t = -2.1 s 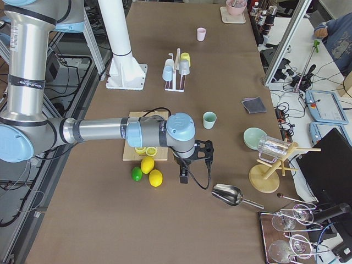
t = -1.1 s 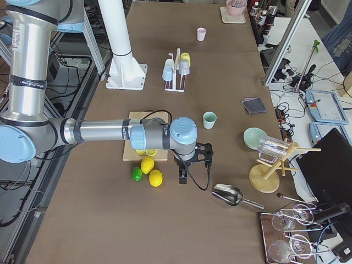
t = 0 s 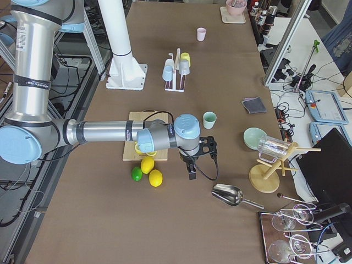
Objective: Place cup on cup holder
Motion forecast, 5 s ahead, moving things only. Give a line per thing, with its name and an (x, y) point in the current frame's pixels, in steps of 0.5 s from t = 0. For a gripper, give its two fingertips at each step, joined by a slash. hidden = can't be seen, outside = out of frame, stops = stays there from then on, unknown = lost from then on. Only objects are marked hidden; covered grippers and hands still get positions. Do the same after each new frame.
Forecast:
robot's left gripper: outside outside outside outside outside outside outside outside outside/(203, 1) (207, 5)/(206, 10) (211, 12)/(209, 17)
robot's right gripper: (189, 158)/(192, 176) (199, 152)/(203, 169) (211, 133)/(218, 147) (216, 116)/(226, 127) (216, 102)/(226, 111) (214, 95)/(225, 101) (217, 95)/(230, 100) (210, 99)/(224, 101) (208, 105)/(223, 106) (206, 109)/(220, 111) (203, 112)/(217, 115)

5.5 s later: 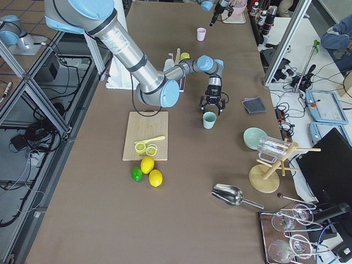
mint green cup: (210, 120) (210, 120) (210, 120) (209, 120) (209, 121) (209, 122) (211, 122) (213, 123) (215, 121) (217, 118) (218, 111)
pink cup: (201, 34) (201, 34) (201, 34) (201, 34) (201, 34) (201, 34) (201, 34) (200, 34) (201, 31) (203, 24) (207, 27)
robot's left gripper: (212, 20)/(210, 26) (210, 29)/(207, 35) (209, 33)/(206, 39) (208, 35)/(204, 40) (206, 35)/(202, 40) (204, 35)/(199, 40) (202, 36)/(198, 41) (201, 36)/(197, 40) (201, 35)/(197, 38) (203, 28)/(200, 31) (208, 26)/(204, 29)
robot's right gripper: (203, 114)/(217, 116) (203, 117)/(217, 119) (202, 120)/(216, 122) (202, 123)/(216, 125) (201, 125)/(215, 126) (201, 126)/(215, 127) (201, 128)/(215, 128) (205, 129)/(215, 130) (209, 129)/(221, 129) (210, 124)/(221, 124) (211, 113)/(222, 115)

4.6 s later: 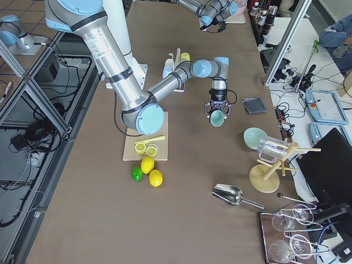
mint green cup: (217, 118) (218, 110) (218, 101) (213, 84) (208, 68) (204, 51) (195, 53) (188, 56) (188, 57) stops
pink cup: (203, 24) (208, 27) (213, 31) (214, 30) (214, 30) (215, 30) (199, 29) (184, 29) (180, 34) (175, 38) (171, 42)
robot's left gripper: (204, 27)/(200, 30) (208, 26)/(204, 29) (215, 33)/(211, 37) (223, 36)/(217, 40) (223, 32)/(217, 35) (220, 33)/(214, 35) (208, 29)/(200, 31) (191, 29)/(184, 30) (182, 34)/(175, 36) (179, 41)/(171, 43) (178, 43)/(171, 45)
robot's right gripper: (210, 123)/(221, 123) (211, 112)/(222, 113) (211, 101)/(223, 103) (209, 82)/(219, 86) (204, 61)/(213, 66) (199, 49)/(208, 55) (192, 52)/(199, 58) (185, 56)/(192, 61) (185, 58)/(192, 63) stops

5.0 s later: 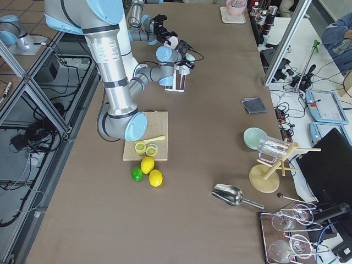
mint green cup: (188, 59) (188, 60) (187, 60) (186, 65) (185, 70) (184, 74) stops
pink cup: (171, 42) (171, 44) (172, 46) hidden hidden hidden hidden hidden hidden (171, 57) (171, 57)
robot's left gripper: (178, 43)/(171, 45) (178, 46)/(171, 48) (178, 47)/(171, 49) (178, 47)/(171, 49) (178, 48)/(171, 51) (179, 48)/(170, 51) (182, 42)/(172, 46) (195, 33)/(184, 39) (206, 33)/(197, 38) (211, 38)/(203, 43) (206, 38)/(199, 43)
robot's right gripper: (186, 60)/(193, 65) (185, 60)/(192, 66) (185, 61)/(192, 66) (183, 59)/(192, 67) (183, 60)/(192, 67) (182, 59)/(191, 67) (181, 57)/(190, 65) (189, 70)/(198, 79) (196, 91)/(203, 102) (197, 122)/(199, 135) (193, 163)/(192, 181)

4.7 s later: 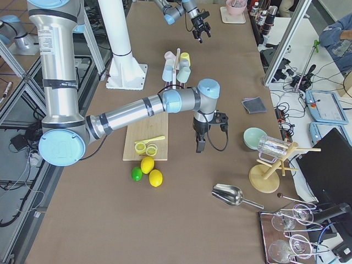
robot's left gripper: (209, 38)/(202, 44) (204, 35)/(198, 40) (202, 16)/(201, 22) (196, 4)/(196, 9) (193, 0)/(194, 5) outside/(192, 1) outside stops
robot's right gripper: (197, 138)/(198, 153) (187, 178)/(186, 197) (185, 184)/(184, 205) (191, 185)/(188, 206) (196, 194)/(196, 216) (199, 191)/(200, 212) (202, 181)/(202, 202) (205, 173)/(203, 192) stops

